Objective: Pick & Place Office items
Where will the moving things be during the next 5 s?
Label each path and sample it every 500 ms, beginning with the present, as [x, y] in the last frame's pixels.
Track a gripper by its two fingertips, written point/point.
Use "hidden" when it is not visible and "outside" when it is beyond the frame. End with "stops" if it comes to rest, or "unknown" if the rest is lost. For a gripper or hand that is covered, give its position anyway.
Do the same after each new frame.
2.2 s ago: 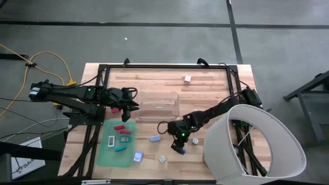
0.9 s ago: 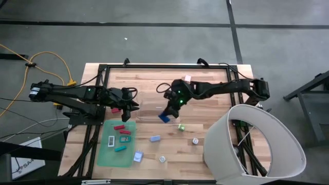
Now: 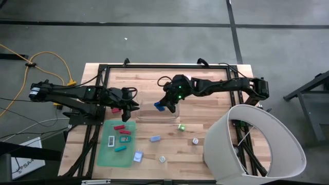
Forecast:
dark blue eraser: [159, 106] [152, 106] [152, 107] [152, 108] [152, 108] [151, 107] [149, 104] [148, 102] [148, 103] [147, 103] [145, 105]
robot's left gripper: [139, 105]/[139, 108] [144, 102]/[144, 105] [145, 101]/[145, 104] stops
robot's right gripper: [158, 105]/[158, 104] [152, 106]/[152, 104] [150, 106]/[150, 104] [152, 108]/[151, 106] [152, 109]/[152, 107] [151, 106]/[151, 104] [150, 104]/[149, 102] [149, 102]/[149, 101] stops

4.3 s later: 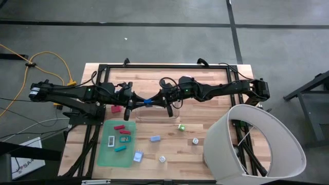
dark blue eraser: [148, 103] [146, 104] [144, 106] [139, 114] [129, 128] [124, 135] hidden hidden hidden hidden [121, 146]
robot's left gripper: [147, 101]/[147, 103] [147, 101]/[147, 103] [147, 101]/[147, 103] [140, 113]/[140, 115] [129, 127]/[129, 128] [123, 135]/[123, 136] [122, 138]/[122, 140] [123, 145]/[123, 147] [123, 144]/[123, 147] [123, 145]/[123, 148] [128, 145]/[128, 148]
robot's right gripper: [149, 103]/[149, 101] [149, 103]/[149, 100] [151, 105]/[150, 99] [158, 109]/[157, 103] [160, 114]/[159, 108] [161, 120]/[160, 114] stops

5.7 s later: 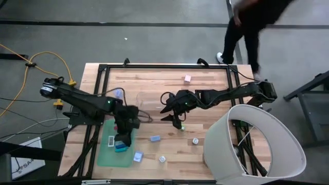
robot's left gripper: [130, 145]/[129, 147] [140, 121]/[139, 123] [142, 110]/[141, 112] [136, 100]/[136, 102] [132, 98]/[132, 101] [132, 98]/[132, 101] [132, 97]/[131, 100] [124, 92]/[124, 95] [123, 93]/[124, 95] [122, 92]/[123, 94] [114, 92]/[115, 95]
robot's right gripper: [161, 120]/[160, 114] [160, 108]/[160, 103] [160, 100]/[161, 95] [169, 96]/[170, 91] [178, 104]/[179, 99] [179, 98]/[180, 92] [179, 92]/[181, 87] [183, 85]/[185, 80] [186, 85]/[188, 80] [188, 81]/[191, 77] [188, 82]/[192, 78]

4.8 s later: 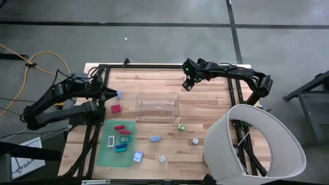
robot's left gripper: [117, 92]/[118, 94] [113, 92]/[114, 94] [119, 89]/[120, 92] [126, 90]/[126, 93] [129, 92]/[130, 94] [130, 92]/[131, 95] [129, 90]/[130, 92] stops
robot's right gripper: [188, 82]/[192, 78] [188, 82]/[192, 78] [188, 82]/[192, 78] [188, 82]/[192, 78] [188, 83]/[191, 79] [188, 83]/[191, 79] [186, 82]/[190, 78] [184, 82]/[188, 80] [182, 82]/[187, 81] [181, 83]/[186, 83] [181, 76]/[186, 76]

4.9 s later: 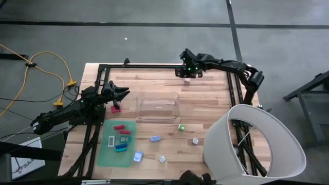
robot's right gripper: [180, 77]/[184, 78] [187, 77]/[191, 77] [185, 78]/[188, 78] [184, 80]/[187, 80] [184, 79]/[190, 79] [184, 80]/[192, 81] [183, 78]/[192, 79] [182, 78]/[191, 79] [182, 78]/[191, 79] [184, 76]/[192, 78] [186, 79]/[194, 80]

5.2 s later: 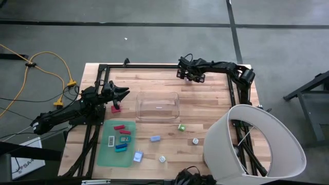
pale pink pencil sharpener: [188, 79] [188, 79] [188, 79] [188, 79] [188, 79] hidden hidden hidden [154, 94] [159, 100] [163, 107]
robot's right gripper: [184, 78]/[192, 80] [184, 80]/[192, 82] [184, 80]/[193, 82] [186, 81]/[192, 81] [185, 80]/[191, 80] [173, 74]/[178, 74] [156, 75]/[160, 74] [151, 82]/[153, 78] [154, 100]/[155, 94] [161, 110]/[162, 104] [166, 113]/[167, 107]

